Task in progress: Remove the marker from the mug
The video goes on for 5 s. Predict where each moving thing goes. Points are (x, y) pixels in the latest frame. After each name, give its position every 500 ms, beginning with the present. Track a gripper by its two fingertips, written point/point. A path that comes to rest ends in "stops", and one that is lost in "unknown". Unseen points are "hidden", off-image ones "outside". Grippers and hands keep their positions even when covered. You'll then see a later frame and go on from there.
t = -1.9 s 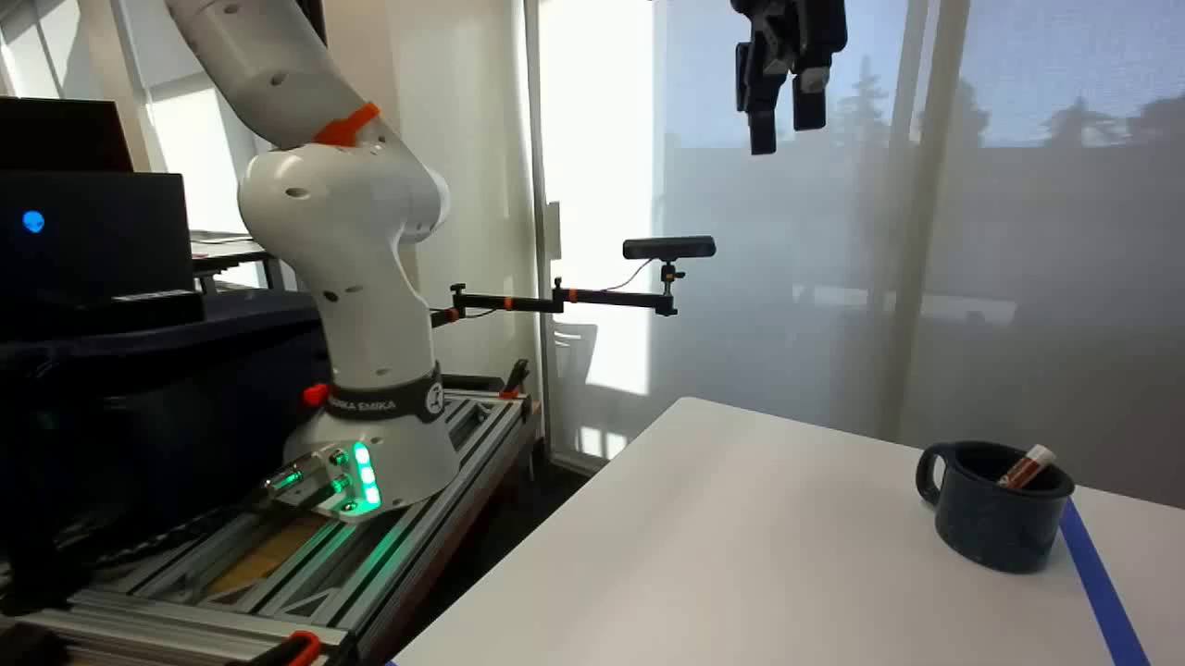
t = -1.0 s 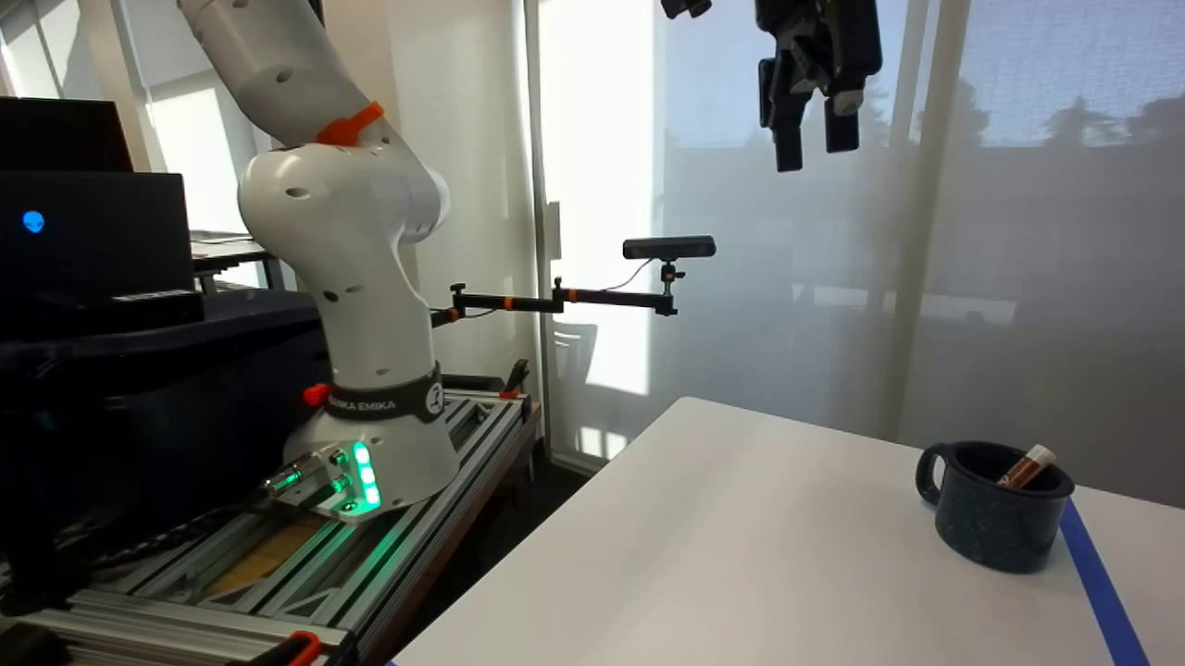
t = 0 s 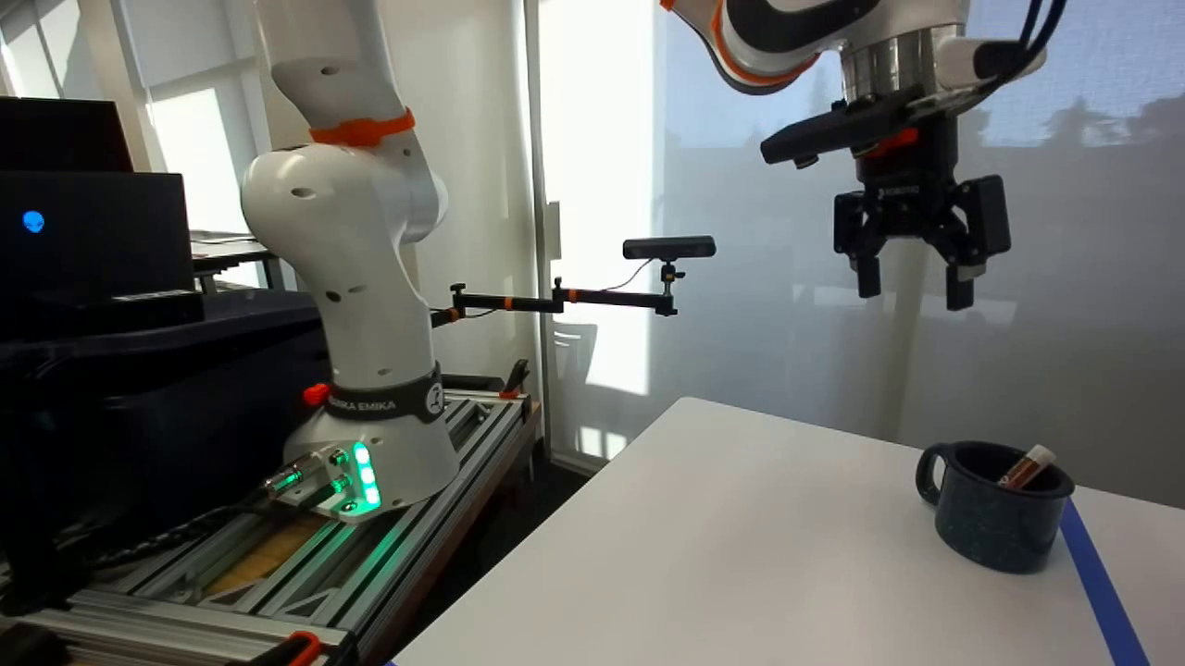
gripper: (960, 310)/(874, 299) (986, 362)/(901, 339) (1019, 403)/(931, 373) (1024, 422)/(966, 399) (1028, 440)/(968, 414) (1031, 451)/(979, 429) (1031, 461)/(987, 440) (1041, 470)/(1002, 450) (1042, 483)/(1004, 462) (1026, 480)/(1008, 470) (1024, 473)/(1007, 463)

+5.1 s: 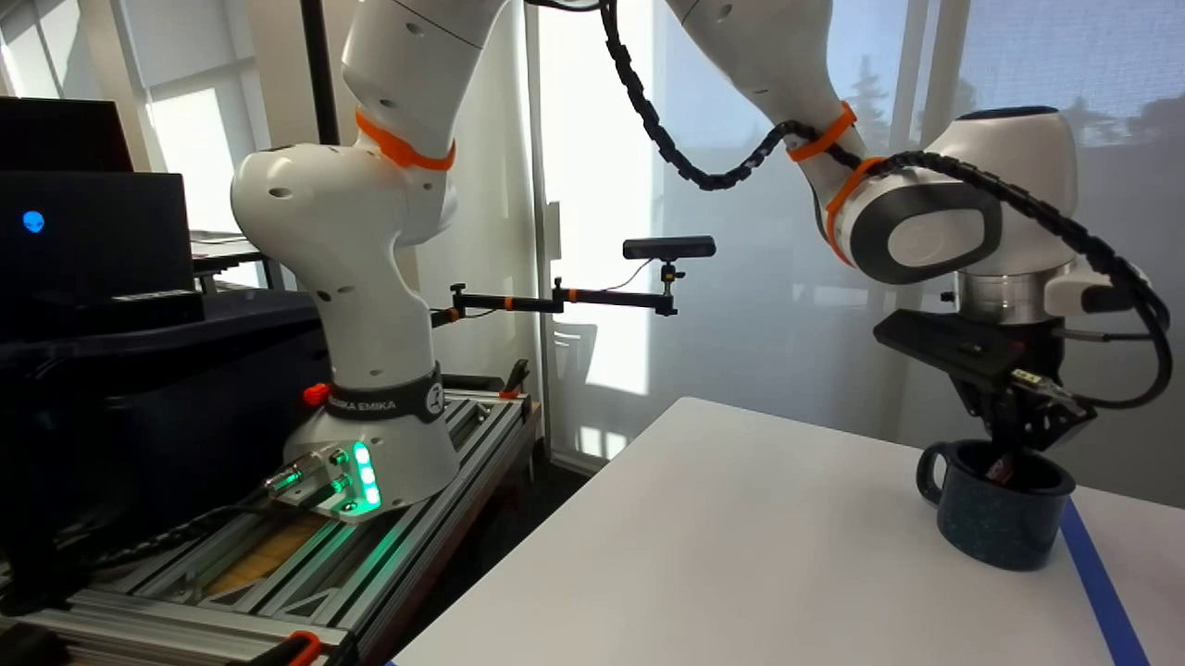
red and white marker: (994, 479) (1006, 428) (955, 379) (884, 441) (845, 509) (839, 564) (860, 590) (900, 612) hidden hidden hidden
gripper: (1025, 469)/(1007, 459) (1051, 405)/(1031, 398) (1007, 365)/(990, 357) (934, 438)/(923, 425) (888, 513)/(882, 498) (881, 570)/(875, 553) (902, 599)/(893, 582) (963, 618)/(927, 576) (966, 539)/(912, 478) (900, 419)/(879, 371) (842, 388)/(849, 357)

